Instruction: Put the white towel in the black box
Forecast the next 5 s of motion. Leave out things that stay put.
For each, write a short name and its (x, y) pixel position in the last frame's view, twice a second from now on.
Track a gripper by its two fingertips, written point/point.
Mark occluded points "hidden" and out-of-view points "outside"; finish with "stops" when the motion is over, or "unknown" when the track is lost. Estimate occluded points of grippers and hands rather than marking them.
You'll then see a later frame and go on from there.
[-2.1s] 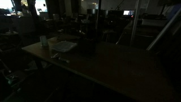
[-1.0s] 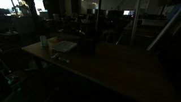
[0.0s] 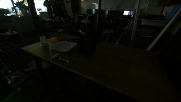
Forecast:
white towel: (64, 46) (64, 46) (64, 46) (64, 47) (62, 47) (64, 45) (73, 40) (82, 36) (86, 35) (85, 38) (87, 38)
robot gripper: (51, 25)/(63, 24) (59, 38)/(70, 37) (63, 44)/(71, 43) (63, 45)/(66, 45) (62, 42)/(65, 42) (64, 38)/(66, 38) (72, 33)/(75, 33) (80, 28)/(83, 28) (83, 27)/(86, 27) (81, 32)/(83, 32) (83, 36)/(86, 35)

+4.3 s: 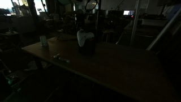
white towel: (84, 37) (86, 38) (88, 38) (89, 39) stops
robot gripper: (80, 31)/(83, 31) (83, 35)/(85, 34) (85, 38)/(88, 38) (86, 40)/(90, 39) (85, 37)/(91, 37) (84, 35)/(93, 35) (84, 33)/(94, 32) (83, 30)/(93, 30) (85, 30)/(91, 30) (86, 34)/(89, 34) (85, 39)/(88, 38)

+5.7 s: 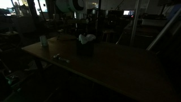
white towel: (87, 39) (85, 39) (85, 39) (85, 39) (85, 39) (85, 38) (84, 39) (83, 39) (83, 39) (81, 39) (80, 38)
black box: (85, 47) (84, 47) (84, 47) (84, 47) (84, 47) (84, 47) (84, 47) (83, 47) (82, 47) (81, 46) (80, 46)
robot gripper: (83, 42)/(85, 42) (81, 38)/(83, 38) (80, 30)/(82, 29) (81, 28)/(83, 28) (83, 36)/(85, 36) (85, 39)/(87, 39) (84, 40)/(87, 40) (84, 42)/(86, 41) (83, 42)/(86, 42) (82, 43)/(84, 43) (79, 41)/(82, 41)

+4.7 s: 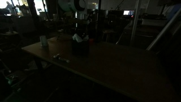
robot gripper: (80, 43)/(83, 43) (78, 39)/(81, 39) (75, 35)/(78, 35) (72, 33)/(74, 33) (68, 38)/(71, 37) (71, 40)/(73, 39) (76, 38)/(78, 37) (79, 35)/(81, 35) stops

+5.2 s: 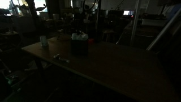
robot gripper: (77, 35)/(80, 35) (78, 36)/(80, 35) (78, 37)/(81, 36) (79, 37)/(81, 36) (79, 36)/(81, 35) (79, 36)/(81, 36) (79, 40)/(82, 39) (79, 42)/(82, 41) (79, 42)/(82, 41) (79, 41)/(81, 40) (77, 39)/(80, 38)

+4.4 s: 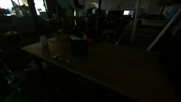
robot gripper: (79, 41)/(82, 41) (78, 39)/(80, 38) (76, 37)/(78, 36) (75, 38)/(77, 37) (74, 38)/(76, 38) (74, 40)/(77, 39) (75, 41)/(77, 41) (76, 43)/(78, 43) (77, 46)/(79, 45) (78, 47)/(80, 46) (79, 42)/(81, 41)

